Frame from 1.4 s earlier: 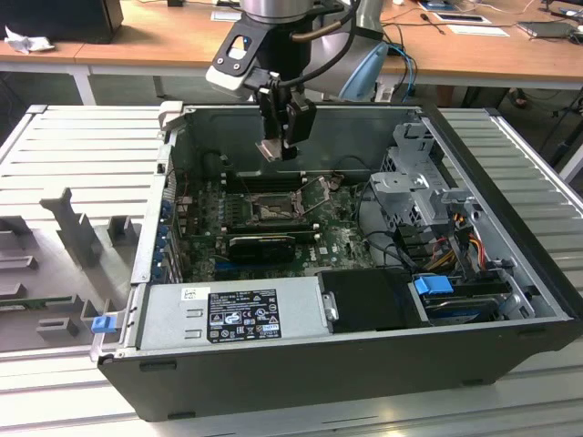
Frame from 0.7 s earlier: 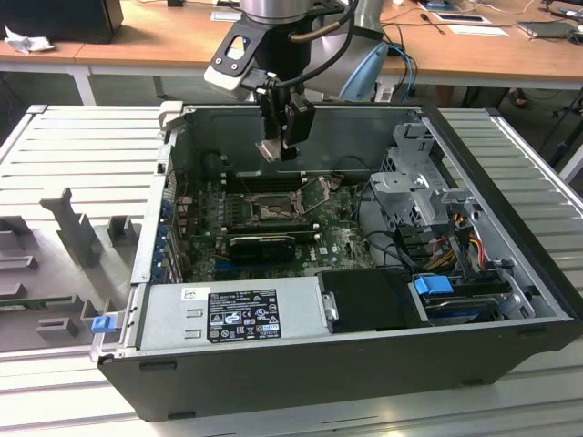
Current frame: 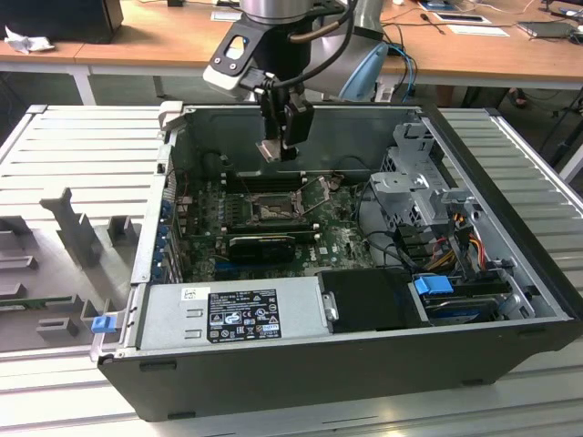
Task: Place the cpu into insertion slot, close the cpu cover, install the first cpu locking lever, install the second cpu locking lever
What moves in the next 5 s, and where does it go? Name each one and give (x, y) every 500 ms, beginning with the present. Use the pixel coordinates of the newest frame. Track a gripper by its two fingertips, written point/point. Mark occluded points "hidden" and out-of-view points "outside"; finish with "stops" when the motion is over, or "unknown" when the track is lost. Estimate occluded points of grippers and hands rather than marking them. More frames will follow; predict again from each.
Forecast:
silver cpu chip: (277, 148) (277, 149) (277, 151) (277, 153) (277, 155) (277, 156) (277, 158) stops
gripper: (287, 160)/(274, 142) (286, 161)/(275, 143) (286, 163)/(276, 144) (285, 165)/(276, 146) (285, 167)/(276, 148) (285, 168)/(276, 149) stops

